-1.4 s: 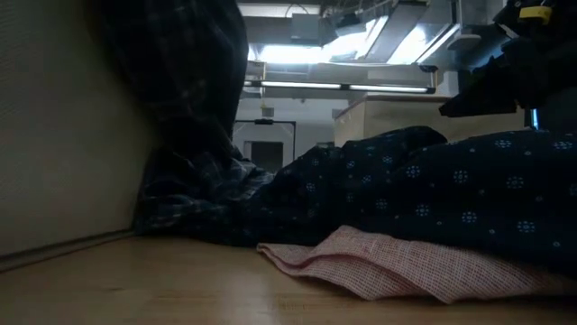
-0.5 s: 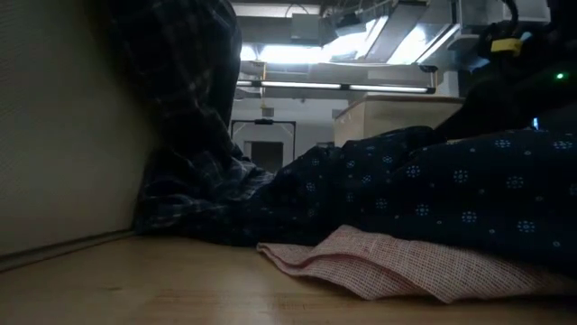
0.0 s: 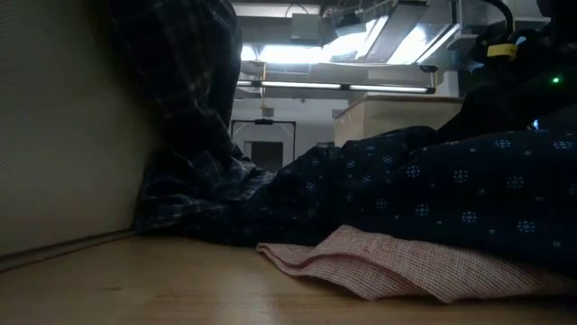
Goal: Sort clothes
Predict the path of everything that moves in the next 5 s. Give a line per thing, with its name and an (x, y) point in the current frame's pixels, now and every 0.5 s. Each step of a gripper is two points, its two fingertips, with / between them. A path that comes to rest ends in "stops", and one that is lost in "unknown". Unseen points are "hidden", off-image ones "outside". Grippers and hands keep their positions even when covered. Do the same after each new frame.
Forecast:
dark plaid garment: (187, 112) (187, 112) (187, 112) (184, 113) (179, 116) (188, 122) (209, 125) (224, 121) (207, 119) (211, 122) (215, 121)
left gripper: (207, 143)/(216, 143) (219, 133)/(230, 128) (230, 123)/(244, 113) (219, 135)/(238, 129) (197, 167)/(215, 171) (215, 136)/(226, 137) (222, 70)/(232, 71) (212, 14)/(221, 15) outside outside outside

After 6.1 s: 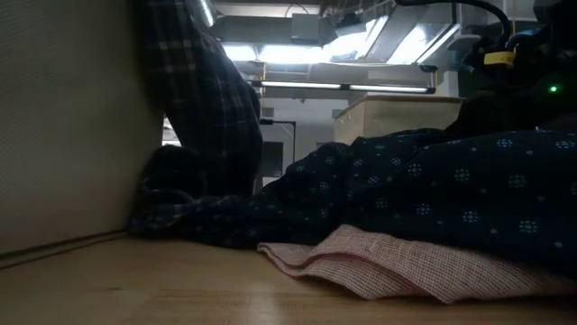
dark plaid garment: (196, 122) (196, 122) (196, 122) (196, 122) (193, 126) (191, 131) (196, 128) (212, 116) (201, 79) (191, 42) (180, 5)
left gripper: outside outside outside (238, 17)/(283, 20) (188, 83)/(222, 90) (192, 99)/(211, 102) (195, 108)/(204, 109) outside outside outside outside
right gripper: (432, 140)/(437, 145) (432, 140)/(437, 145) (432, 140)/(437, 145) (433, 141)/(438, 146) (433, 155)/(438, 161) stops

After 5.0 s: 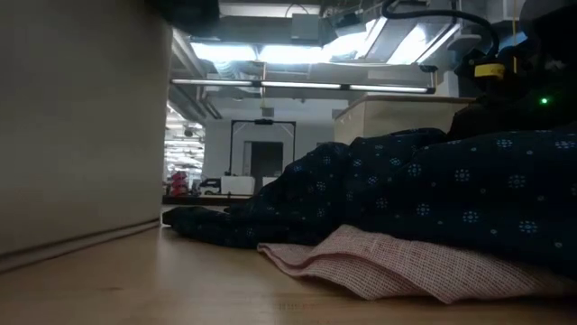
right gripper: (430, 152)/(435, 157) (430, 152)/(435, 157) (430, 152)/(435, 157) (430, 152)/(435, 157) (430, 152)/(435, 157) (430, 152)/(435, 157) (430, 151)/(435, 156) (428, 152)/(439, 159) (412, 162)/(425, 168) (392, 174)/(406, 178) (390, 168)/(398, 171)

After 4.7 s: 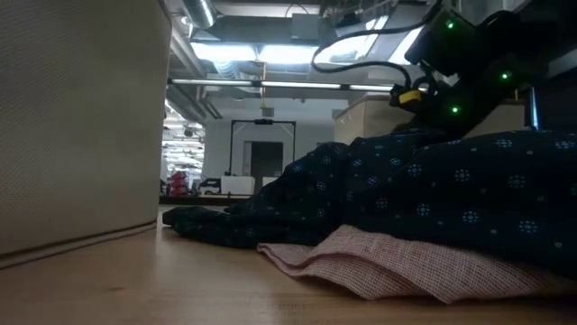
right gripper: (384, 179)/(398, 182) (394, 146)/(401, 148) (404, 89)/(410, 91) (409, 55)/(416, 57) (401, 103)/(410, 105) (401, 107)/(417, 110) (406, 82)/(415, 85) (404, 92)/(419, 99) (396, 125)/(426, 138) (388, 168)/(413, 177) (389, 190)/(397, 193)

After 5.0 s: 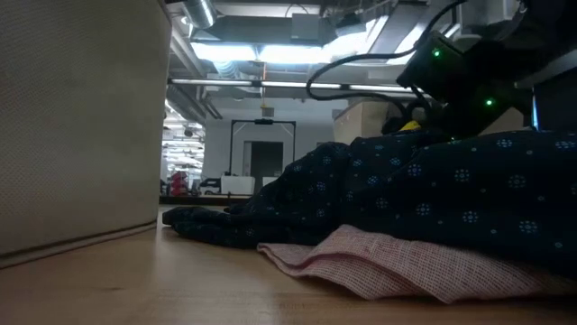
black sock: hidden hidden hidden (396, 57) (396, 87) (388, 103) hidden hidden hidden hidden hidden
right gripper: (389, 190)/(397, 193) (393, 176)/(400, 179) (391, 95)/(397, 98) (390, 36)/(396, 40) (391, 73)/(397, 76) (386, 101)/(398, 105) (385, 110)/(408, 116) (389, 121)/(415, 130) (392, 132)/(422, 143) (390, 164)/(422, 174) (385, 189)/(403, 193)

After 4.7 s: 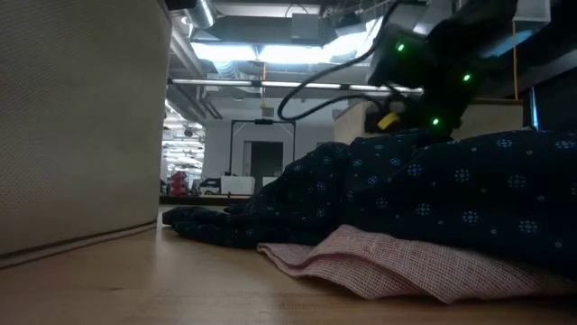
blue-gray garment: hidden hidden hidden (325, 107) (300, 83) (296, 90) (277, 77) hidden hidden hidden hidden
left gripper: (191, 5)/(196, 3) (192, 6)/(197, 3) (198, 5)/(203, 2) (207, 8)/(213, 5) (236, 18)/(241, 13) (262, 7)/(269, 2) (260, 5)/(266, 2) outside outside outside outside
right gripper: (383, 181)/(413, 188) (387, 194)/(396, 197) (353, 121)/(359, 126) (316, 50)/(321, 57) (279, 2)/(285, 7) (284, 0)/(290, 5) outside outside (350, 32)/(352, 48) (346, 42)/(350, 56) (341, 54)/(347, 67)

